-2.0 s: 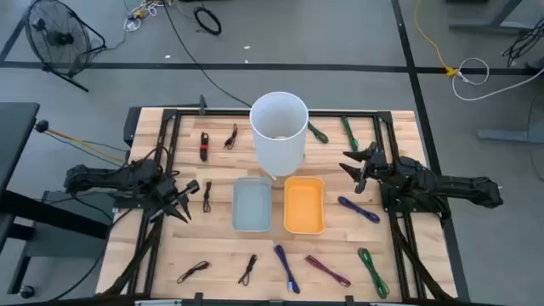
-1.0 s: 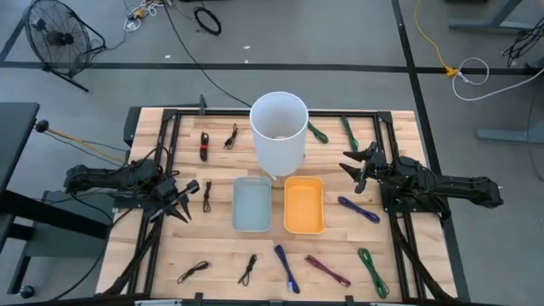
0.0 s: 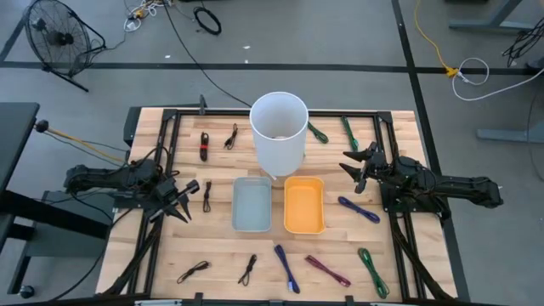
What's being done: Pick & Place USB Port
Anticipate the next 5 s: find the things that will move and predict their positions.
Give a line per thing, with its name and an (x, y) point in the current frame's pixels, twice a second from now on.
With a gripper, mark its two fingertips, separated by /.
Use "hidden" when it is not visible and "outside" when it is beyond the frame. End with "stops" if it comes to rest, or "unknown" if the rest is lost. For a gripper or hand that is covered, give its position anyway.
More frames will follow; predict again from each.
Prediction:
robot's left gripper: (190, 220)/(187, 222) (190, 220)/(187, 222) (190, 220)/(187, 222) (198, 212)/(195, 215) (198, 211)/(196, 214) (206, 199)/(204, 202) (211, 166)/(211, 169) stops
robot's right gripper: (339, 163)/(343, 153) (339, 163)/(343, 153) (339, 164)/(342, 155) (340, 163)/(342, 155) (343, 158)/(345, 150) (345, 155)/(347, 147) (354, 133)/(361, 127) (356, 119)/(366, 116) (347, 131)/(361, 125) (342, 140)/(354, 134) (343, 143)/(353, 138)

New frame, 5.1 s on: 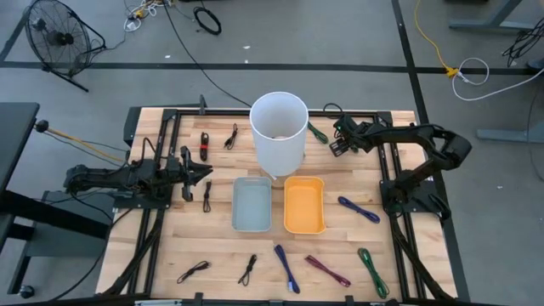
green coiled cable: (350, 134) (349, 135) (346, 136) (339, 150) (332, 165) (320, 177) (307, 190) (293, 199) (277, 196) (277, 197) (272, 195)
robot's left gripper: (213, 167)/(213, 171) (213, 168)/(213, 171) (213, 168)/(213, 171) (213, 168)/(213, 171) (213, 168)/(213, 171) (213, 168)/(213, 171) (210, 180)/(209, 186) (236, 184)/(232, 198) (267, 195)/(262, 210) (273, 182)/(270, 197) (274, 188)/(272, 201)
robot's right gripper: (344, 144)/(353, 139) (348, 145)/(351, 143) (345, 142)/(345, 142) (344, 148)/(344, 148) (340, 173)/(340, 173) (327, 205)/(327, 205) (307, 210)/(307, 210) (299, 205)/(299, 205) (284, 200)/(284, 200) (283, 199)/(283, 199) (279, 197)/(279, 197)

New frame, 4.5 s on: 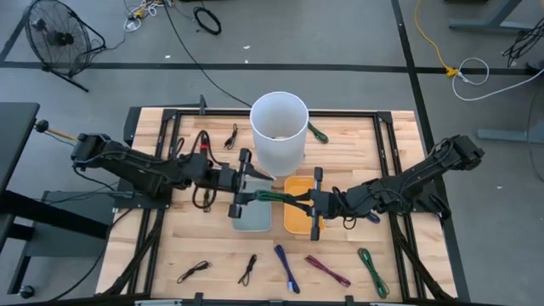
green coiled cable: (277, 197) (272, 195) (264, 196) (251, 201) (243, 205) (243, 206) (247, 206) stops
robot's left gripper: (273, 182)/(270, 197) (274, 188)/(272, 201) (274, 194)/(273, 196) (255, 202)/(255, 204) (248, 205)/(248, 206) (247, 207)/(247, 210) (246, 201)/(247, 207) (227, 172)/(229, 176) (193, 140)/(198, 143) (191, 138)/(200, 142) (199, 147)/(208, 150)
robot's right gripper: (283, 199)/(283, 199) (279, 197)/(279, 197) (280, 200)/(280, 196) (281, 194)/(282, 187) stops

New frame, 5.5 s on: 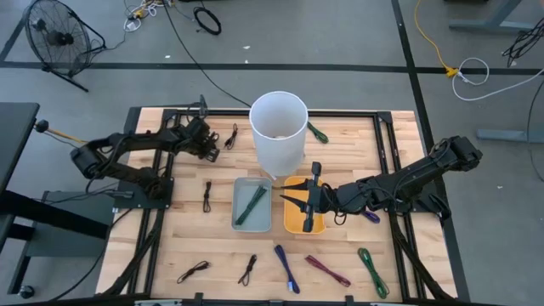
black cable with red strap: (205, 147) (207, 143) (221, 154) (241, 172) (261, 190) (271, 195) (277, 193) (300, 196) (310, 207) (305, 209) (298, 208)
robot's left gripper: (206, 148)/(208, 150) (215, 142)/(216, 144) (200, 165)/(199, 168) (232, 192)/(231, 195) (268, 199)/(267, 202) (278, 199)/(278, 203) (280, 191)/(279, 201) (279, 190)/(278, 203) stops
robot's right gripper: (281, 195)/(282, 188) (281, 195)/(282, 188) (281, 195)/(282, 188) (281, 194)/(282, 188) (280, 201)/(281, 193) (279, 204)/(280, 189) (280, 192)/(280, 189) (303, 196)/(304, 193) (309, 205)/(310, 203) (306, 206)/(310, 200) (304, 210)/(310, 197)

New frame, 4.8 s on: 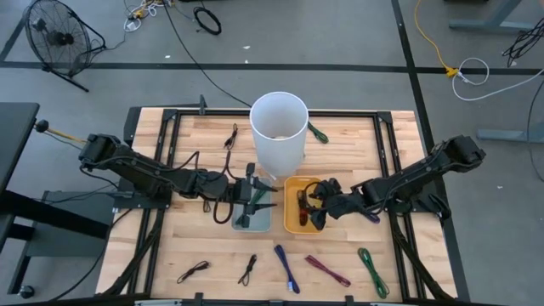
blue coiled cable: (359, 209) (359, 209) (359, 209) (359, 209) (357, 209) (344, 207) (321, 186) (301, 190) (291, 193) (280, 191) (276, 190)
robot's right gripper: (302, 208)/(309, 196) (317, 202)/(323, 191) (345, 203)/(353, 195) (353, 212)/(361, 204) (355, 210)/(360, 205) (341, 205)/(341, 205) (323, 187)/(323, 187) (300, 190)/(300, 190) (289, 195)/(289, 195) (276, 193)/(276, 193) (276, 191)/(276, 191)

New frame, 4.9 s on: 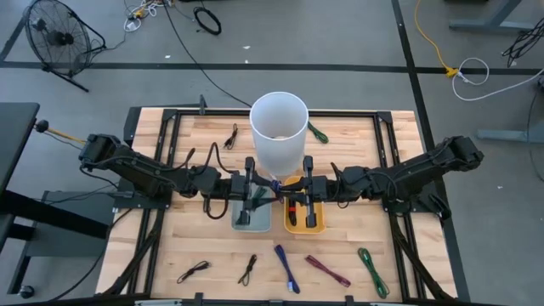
blue coiled cable: (277, 190) (269, 191) (262, 192) (253, 199) (250, 204) (254, 208) stops
robot's left gripper: (279, 187)/(279, 199) (279, 192)/(279, 193) (271, 186)/(271, 186) (246, 201)/(246, 202) (243, 207)/(243, 207) (242, 205)/(243, 209) (237, 201)/(239, 206) (197, 184)/(201, 188) (199, 189)/(203, 192) (201, 191)/(207, 196) (201, 191)/(209, 197)
robot's right gripper: (276, 191)/(276, 191) (276, 192)/(276, 188) (282, 185)/(285, 173) (288, 185)/(290, 174) stops

